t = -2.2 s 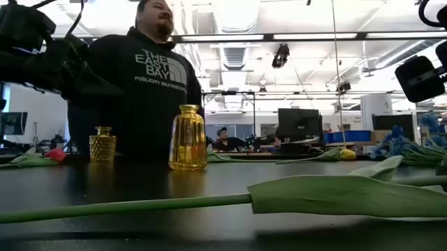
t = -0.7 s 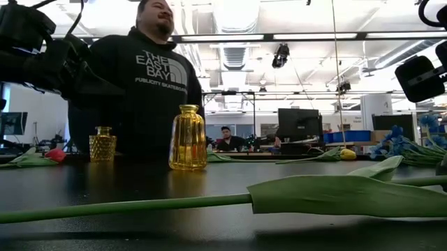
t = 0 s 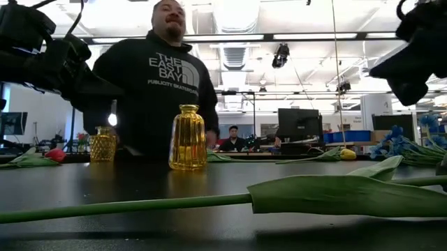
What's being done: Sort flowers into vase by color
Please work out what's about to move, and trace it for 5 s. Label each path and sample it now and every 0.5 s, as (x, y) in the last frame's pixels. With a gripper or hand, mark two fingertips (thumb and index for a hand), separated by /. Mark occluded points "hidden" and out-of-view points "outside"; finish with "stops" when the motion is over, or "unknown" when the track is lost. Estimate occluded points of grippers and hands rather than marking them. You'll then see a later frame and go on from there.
yellow tulip: (323, 156) (323, 156) (323, 156) (323, 156) (322, 156) (322, 156) (309, 132) (277, 81) (246, 61) (216, 40) (195, 36)
black smartphone: hidden (176, 94) (165, 75) (163, 80) (172, 89) (185, 93) (187, 92) (185, 83) (179, 76) (172, 68) (170, 69)
left gripper: (126, 91)/(123, 94) (126, 91)/(123, 94) (126, 91)/(123, 94) (127, 92)/(124, 96) (130, 89)/(126, 94) (135, 83)/(131, 89) (145, 79)/(140, 84) (146, 77)/(142, 82) (127, 60)/(122, 64) (107, 43)/(103, 47) (93, 34)/(89, 37)
right gripper: (369, 72)/(372, 75) (339, 88)/(342, 91) (305, 125)/(321, 133) (316, 137)/(331, 141) (321, 147)/(335, 150) (323, 155)/(335, 158) (312, 133)/(317, 135) (274, 82)/(278, 83) (244, 51)/(248, 53) (215, 20)/(219, 24) (194, 10)/(198, 15)
hand on the left: outside (166, 81)/(167, 86) (154, 80)/(157, 89) (153, 86)/(156, 93) (165, 94)/(168, 99) (179, 98)/(183, 103) (183, 96)/(186, 101) (183, 86)/(187, 91) (177, 78)/(182, 84) (171, 71)/(178, 77) (168, 71)/(176, 76)
hand on the right: (207, 138)/(209, 148) (192, 90)/(175, 106) (166, 68)/(153, 75) (164, 82)/(155, 87) (175, 92)/(167, 96) (188, 96)/(180, 101) (190, 89)/(184, 93) (189, 70)/(185, 74) (185, 69)/(180, 73) (181, 68)/(175, 72) (180, 72)/(173, 77)

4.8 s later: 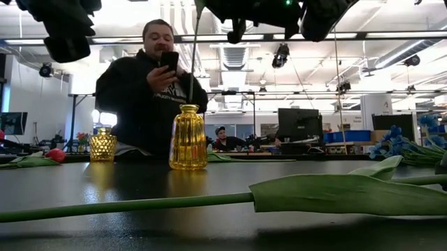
yellow tulip: (197, 28) (192, 48) (188, 67) (189, 82) (193, 94) (191, 91) stops
yellow tulip: (223, 158) (223, 158) (223, 158) (223, 158) (223, 158) (223, 158) (223, 158) (223, 158) (223, 158) (259, 158) (285, 161)
black smartphone: (168, 64) (173, 76) (178, 87) (180, 92) (181, 93) (180, 92) (180, 91) (165, 79) hidden hidden hidden
left gripper: (95, 33)/(91, 36) (89, 36)/(86, 39) (83, 39)/(80, 42) (82, 40)/(79, 43) (84, 40)/(81, 43) (92, 45)/(89, 48) (96, 48)/(93, 52) (94, 54)/(92, 58) (97, 57)/(95, 60) (100, 54)/(97, 58) (103, 47)/(101, 50)
right gripper: (198, 2)/(201, 6) (189, 22)/(193, 27) (181, 42)/(185, 48) (185, 46)/(190, 58) (197, 40)/(204, 60) (228, 56)/(236, 69) (243, 144)/(248, 146) (244, 155)/(248, 158) (251, 162)/(255, 162) (298, 151)/(302, 151) (324, 148)/(329, 149)
hand on the left: (168, 67)/(175, 73) (170, 77)/(178, 82) (172, 87)/(181, 92) (172, 91)/(182, 97) (172, 91)/(182, 98) (172, 91)/(182, 98) (170, 91)/(182, 97) (156, 77)/(170, 82) (104, 129)/(105, 140) outside (98, 140)/(94, 154)
hand on the right: (179, 68)/(172, 72) (181, 80)/(174, 84) (183, 91)/(176, 97) (184, 97)/(177, 102) (184, 98)/(177, 103) (184, 98)/(177, 103) (184, 97)/(176, 102) outside outside outside outside

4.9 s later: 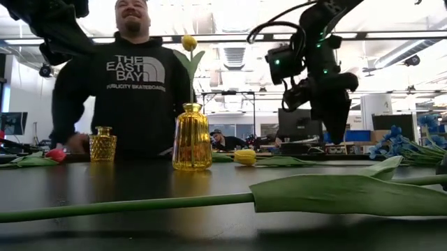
yellow tulip: (285, 161) (285, 161) (253, 90) (222, 25) (198, 27) (193, 54) (196, 75) (198, 87) stops
red tulip: (28, 160) (28, 160) (28, 160) (28, 160) (28, 160) (28, 160) (28, 160) (28, 160) (28, 160) (29, 160) (50, 139)
left gripper: (101, 50)/(98, 54) (111, 32)/(110, 37) (101, 29)/(100, 33) (90, 31)/(87, 35) (69, 49)/(64, 53) (43, 81)/(38, 86) (44, 105)/(53, 106) (44, 127)/(59, 129) (42, 144)/(53, 150) (40, 158)/(49, 158) (73, 138)/(78, 137)
right gripper: (334, 143)/(339, 145) (286, 167)/(289, 165) (249, 85)/(253, 87) (216, 9)/(220, 14) (198, 5)/(201, 7) (191, 22)/(195, 25) (213, 15)/(217, 9) (226, 10)/(230, 0) outside outside outside
hand on the left: (88, 139)/(84, 153) (139, 143)/(133, 155) (144, 142)/(140, 155) (140, 144)/(138, 154) (129, 148)/(126, 155) outside outside outside outside outside outside
hand on the right: outside outside outside (193, 76)/(186, 83) (175, 103)/(168, 112) outside outside outside outside outside outside

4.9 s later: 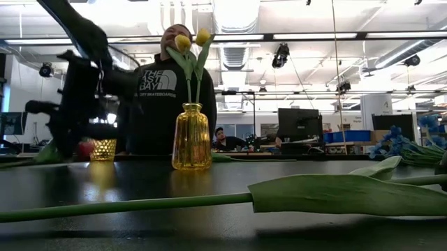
tall ribbed yellow glass vase: (191, 138) (191, 138) (191, 138) (191, 138) (191, 138) (191, 137) (186, 145) (183, 150) stops
yellow tulip: (186, 90) (186, 90) (186, 90) (186, 90) (186, 90) (184, 101) (175, 133) (169, 156) stops
yellow tulip: (198, 87) (198, 87) (198, 87) (198, 87) (198, 87) (195, 101) (189, 134) (185, 155) stops
red tulip: (43, 156) (78, 68) hidden hidden (191, 3) (198, 6) (183, 21) (133, 58) (76, 124) (73, 164) (73, 164)
left gripper: (63, 156)/(68, 156) (112, 65)/(117, 63) outside outside outside (192, 0)/(196, 0) (181, 1)/(185, 0) (153, 23)/(158, 20) (108, 71)/(116, 65) (79, 99)/(91, 91) (72, 114)/(86, 101)
right gripper: outside outside outside outside outside outside outside outside (222, 36)/(237, 43) (176, 107)/(202, 120) (160, 138)/(187, 145)

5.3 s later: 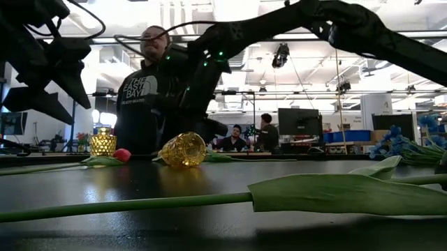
tall ribbed yellow glass vase: (183, 150) (194, 151) (191, 150) (189, 150) (179, 149) (157, 135) (159, 132) (176, 117) (183, 125) (178, 137) (179, 137)
yellow tulip: (169, 156) (174, 155) (171, 155) (168, 154) (163, 153) (145, 147) (142, 151) (140, 156) stops
yellow tulip: (185, 155) (186, 155) (180, 155) (175, 154) (167, 154) (154, 149) (150, 153) stops
left gripper: (73, 125)/(90, 108) (73, 124)/(92, 109) (73, 124)/(90, 109) (72, 124)/(88, 109) (73, 119)/(89, 105) (59, 93)/(85, 82) (61, 74)/(87, 60) (95, 77)/(115, 59) (134, 99)/(141, 85) (148, 124)/(155, 114) (156, 120)/(163, 111)
right gripper: (161, 146)/(190, 149) (169, 155)/(197, 152) (167, 155)/(196, 151) (164, 155)/(196, 150) (156, 150)/(187, 146) (135, 130)/(166, 128) (137, 124)/(167, 122) (152, 98)/(178, 103) (159, 101)/(179, 103) (151, 113)/(171, 111) (152, 113)/(173, 112)

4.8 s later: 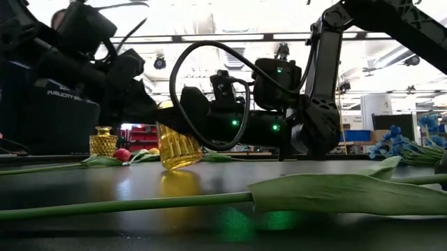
yellow tulip: (140, 156) (140, 156) (140, 156) (140, 156) (140, 156) (140, 156) (148, 136) (128, 153) (122, 161) stops
yellow tulip: (150, 156) (150, 156) (150, 156) (150, 156) (150, 156) (150, 156) (155, 138) (144, 152) (140, 158) stops
left gripper: (158, 122)/(164, 112) (154, 117)/(162, 109) (150, 112)/(161, 107) (134, 125)/(150, 125) (127, 149)/(145, 152) (134, 160)/(143, 161) (151, 140)/(156, 139) (147, 153)/(153, 151) (134, 157)/(142, 155) (126, 155)/(136, 155) (126, 161)/(143, 160)
right gripper: (152, 114)/(171, 112) (153, 111)/(177, 111) (155, 107)/(183, 109) (174, 36)/(194, 57) (188, 4)/(205, 30) (190, 7)/(211, 34) (195, 19)/(217, 43) (219, 31)/(241, 53) (225, 32)/(247, 54) (224, 30)/(248, 54) (223, 29)/(247, 53)

